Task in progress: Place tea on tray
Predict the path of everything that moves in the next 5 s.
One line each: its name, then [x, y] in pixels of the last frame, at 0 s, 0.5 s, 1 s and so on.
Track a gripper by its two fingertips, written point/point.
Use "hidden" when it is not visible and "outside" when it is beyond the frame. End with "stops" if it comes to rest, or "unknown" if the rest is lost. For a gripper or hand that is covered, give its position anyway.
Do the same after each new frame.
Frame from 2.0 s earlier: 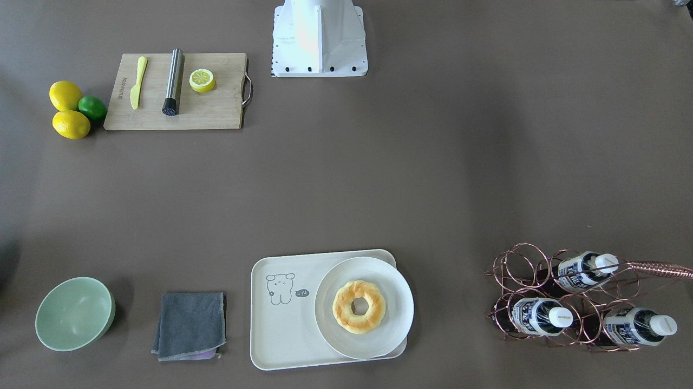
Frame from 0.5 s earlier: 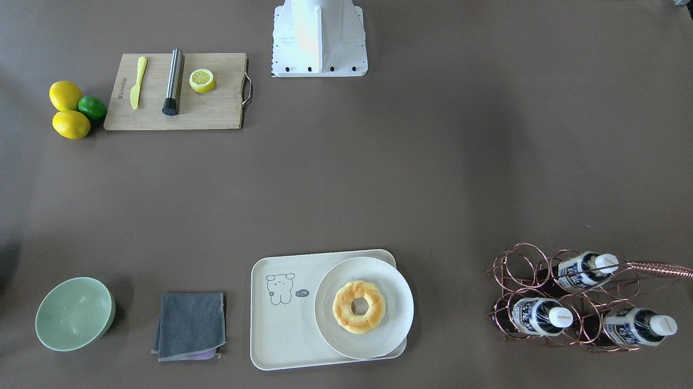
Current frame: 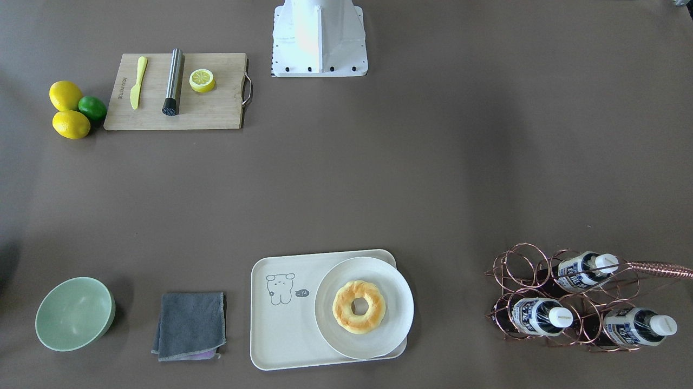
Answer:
robot's left gripper: outside outside outside outside outside outside outside/[668, 167] [677, 191]/[628, 178] [661, 199]/[611, 187] [619, 219]/[568, 207] [625, 243]/[572, 231]

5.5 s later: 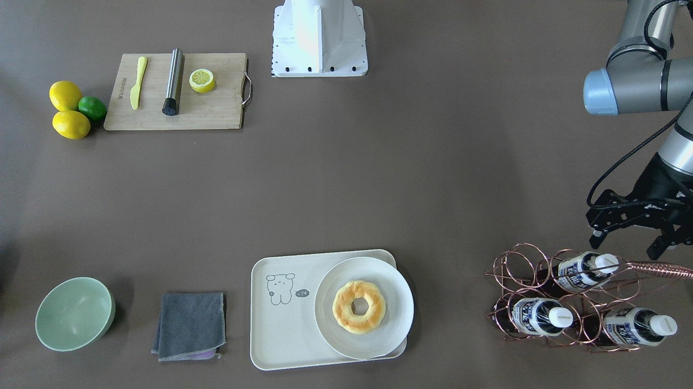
tea bottle with white cap: [577, 272] [577, 272] [577, 272] [577, 272] [577, 272] [577, 272] [593, 272] [610, 271] [622, 246] [632, 214] [551, 192]
robot's left gripper: [647, 256]/[593, 246] [648, 263]/[600, 255] [635, 267]/[589, 260] [624, 268]/[585, 262] [620, 269]/[588, 263] [618, 269]/[591, 265] [619, 270]/[601, 267] [663, 273]/[644, 271] [690, 247]/[668, 245] outside/[681, 194] [631, 163]/[608, 160]

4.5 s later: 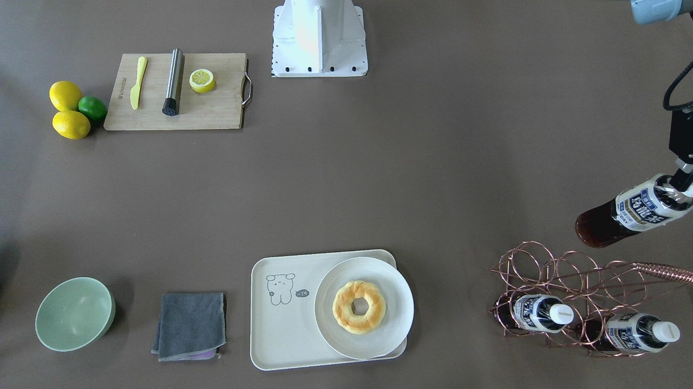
tea bottle with white cap: [632, 212] [543, 190] [454, 168] [381, 151] [342, 142] [328, 145] [323, 152] [318, 159] stops
robot's left gripper: outside/[679, 191] [620, 161]/[597, 158] [489, 144]/[469, 142] [396, 127]/[377, 125] [351, 117]/[333, 116] [335, 117]/[318, 116] [335, 124]/[318, 123] [325, 138]/[309, 137] [327, 141]/[311, 140] [342, 139]/[304, 137] [366, 141]/[317, 137]

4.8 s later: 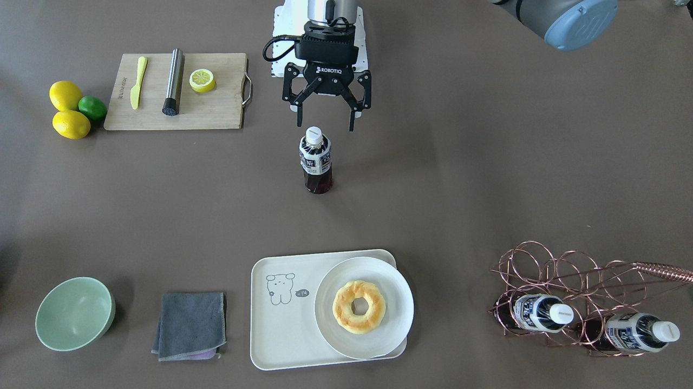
robot's left gripper: [348, 132]/[301, 128] [425, 160]/[374, 157] [514, 168]/[462, 169] [603, 166]/[553, 174] outside/[677, 159] outside outside outside outside stops
robot's right gripper: outside outside outside [17, 210]/outside [142, 195]/[92, 200] [242, 162]/[196, 168] [299, 136]/[252, 143] [325, 128]/[278, 135] [342, 134]/[297, 140] [333, 140]/[295, 145] [326, 143]/[301, 145]

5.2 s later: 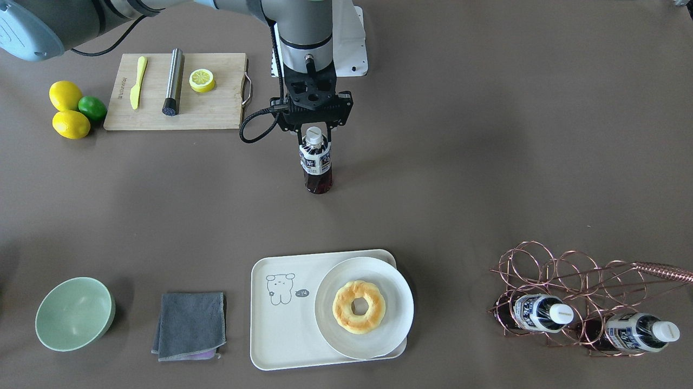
tea bottle with white cap: [316, 162] [315, 160] [314, 158] [296, 190] [274, 228] [273, 258] [272, 288] [273, 308] stops
robot's right gripper: [328, 140]/[302, 143] [327, 139]/[303, 141] [321, 138]/[305, 139] [301, 145]/[283, 146] [277, 203]/[257, 205] [270, 266]/[250, 268] [265, 288]/[245, 289] [268, 297]/[248, 298] [279, 295]/[241, 297] [285, 290]/[225, 294] [220, 253]/[153, 255]

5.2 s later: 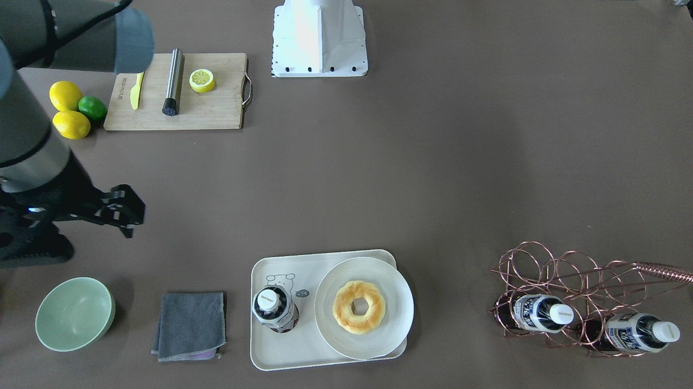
robot's right gripper: [135, 234]/[64, 239] outside outside outside outside outside outside outside stops

